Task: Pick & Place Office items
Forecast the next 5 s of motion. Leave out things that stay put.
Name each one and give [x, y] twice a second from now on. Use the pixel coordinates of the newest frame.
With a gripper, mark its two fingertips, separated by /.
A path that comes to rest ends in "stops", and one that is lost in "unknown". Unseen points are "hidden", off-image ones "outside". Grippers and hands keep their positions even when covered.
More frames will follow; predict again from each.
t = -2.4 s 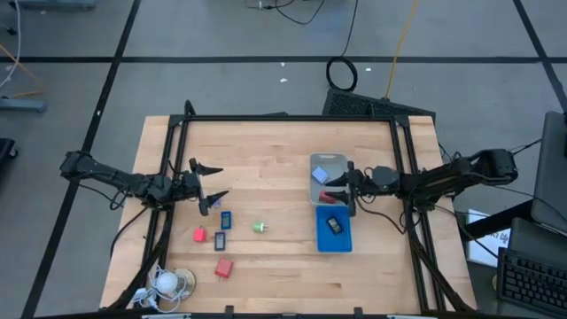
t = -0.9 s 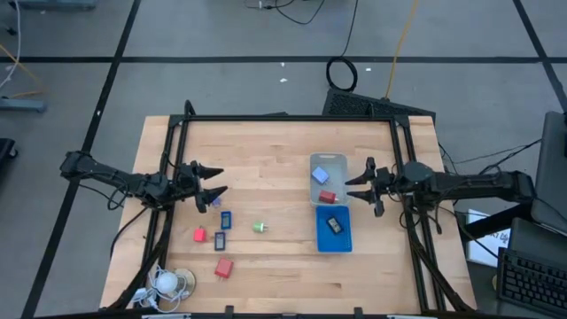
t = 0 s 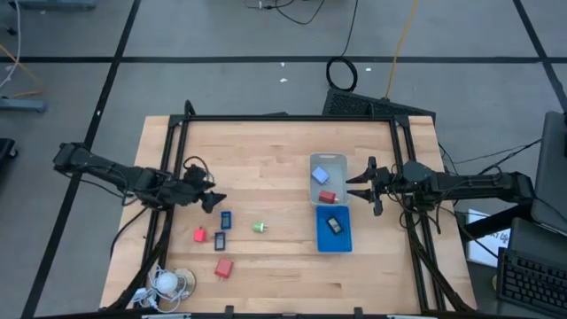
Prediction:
small purple plug adapter: hidden hidden hidden hidden hidden hidden hidden [265, 194] [269, 201] [273, 208] [276, 213]
robot's left gripper: [215, 186]/[226, 196] [207, 200]/[223, 205] [204, 200]/[222, 203] [205, 201]/[217, 203] [209, 197]/[216, 200] [218, 191]/[223, 195] [247, 189]/[250, 195] [269, 193]/[271, 200] [275, 205]/[275, 211] [273, 211]/[273, 216] [277, 216]/[277, 221]
robot's right gripper: [348, 190]/[347, 182] [348, 190]/[347, 182] [348, 189]/[347, 181] [347, 188]/[347, 180] [347, 188]/[347, 180] [347, 188]/[347, 180] [342, 186]/[341, 178] [322, 192]/[322, 184] [293, 204]/[292, 191] [279, 214]/[277, 199] [279, 219]/[276, 203]

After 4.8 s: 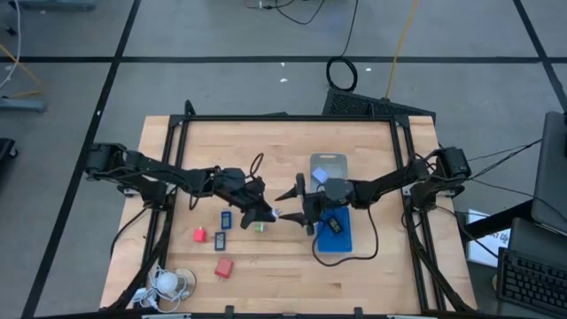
small purple plug adapter: [276, 213] [278, 209] [281, 208] [283, 211] [281, 217] [285, 211] [292, 204] [302, 193] [319, 178] [328, 169] [332, 169]
robot's left gripper: [276, 215]/[276, 220] [279, 210]/[279, 215] [282, 208]/[281, 213] [284, 208]/[283, 214] [280, 196]/[277, 202] [273, 172]/[271, 183] [243, 168]/[244, 179] [230, 177]/[230, 186] [224, 175]/[225, 186] [225, 176]/[226, 187] [227, 180]/[228, 190]
robot's right gripper: [278, 216]/[275, 200] [281, 222]/[276, 207] [280, 221]/[276, 207] [280, 218]/[277, 210] [281, 221]/[278, 213] [284, 217]/[281, 208] [292, 209]/[290, 201] [303, 197]/[301, 189] [319, 182]/[318, 173] [328, 171]/[328, 163] [330, 175]/[330, 168]

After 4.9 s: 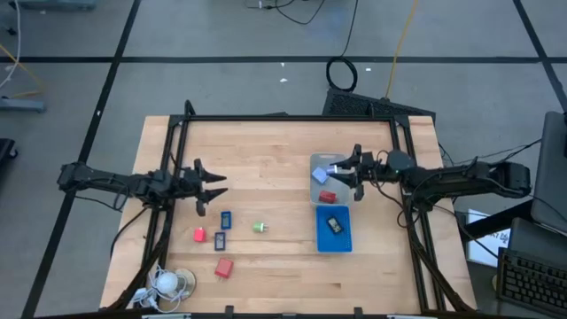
robot's right gripper: [330, 173]/[330, 166] [330, 174]/[331, 168] [332, 170]/[335, 164] [332, 170]/[336, 163] [332, 170]/[336, 162] [330, 170]/[336, 160] [326, 173]/[330, 162] [325, 189]/[323, 177] [329, 201]/[324, 190] stops

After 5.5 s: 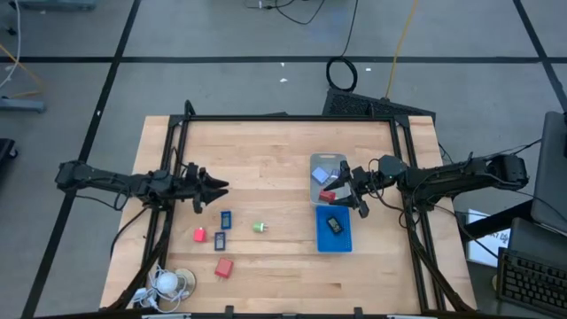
small blue rectangular device: [226, 220] [226, 220] [226, 220] [226, 220] hidden hidden hidden hidden [239, 198] [248, 195] [251, 195]
robot's left gripper: [229, 185]/[229, 191] [233, 204]/[232, 209] [225, 214]/[229, 218] [224, 219]/[229, 224] [226, 211]/[231, 217] [217, 193]/[223, 199] [213, 194]/[221, 198] [208, 197]/[218, 202] [208, 199]/[222, 204] [223, 192]/[232, 202] [244, 199]/[252, 205]

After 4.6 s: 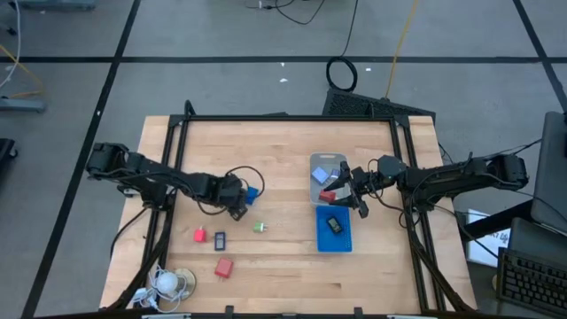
robot's left gripper: [229, 194]/[238, 203] [243, 198]/[251, 204] [248, 193]/[256, 199] [245, 197]/[254, 202] [243, 194]/[251, 200] [244, 190]/[249, 196] [247, 190]/[248, 193] [245, 188]/[249, 193] [241, 184]/[250, 197] [242, 189]/[249, 201] [244, 192]/[248, 199]

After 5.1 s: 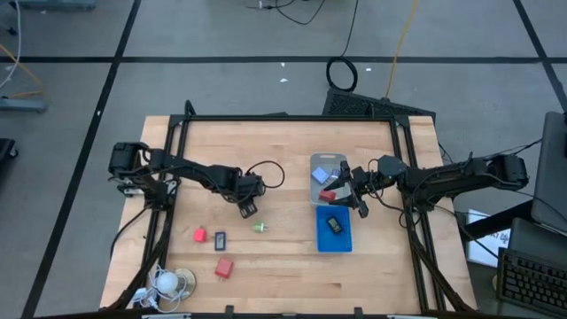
small blue rectangular device: hidden hidden [269, 208] [273, 222] [274, 222] [274, 222] [275, 221] [279, 221] [283, 221] [306, 213] [334, 211]
robot's left gripper: [245, 192]/[248, 199] [249, 187]/[253, 195] [268, 211]/[268, 218] [268, 224]/[266, 230] [269, 223]/[267, 230] [269, 221]/[268, 228] [269, 221]/[268, 228] [271, 209]/[269, 219] [257, 187]/[254, 204] [230, 173]/[231, 192] [220, 176]/[221, 192]
robot's right gripper: [328, 202]/[324, 190] [325, 195]/[323, 183] [309, 205]/[307, 192] [287, 219]/[284, 205] [281, 226]/[277, 213] [280, 225]/[277, 216] [279, 222]/[278, 218] [279, 222]/[278, 219] [288, 220]/[287, 216] [311, 212]/[310, 208] [339, 212]/[338, 208]

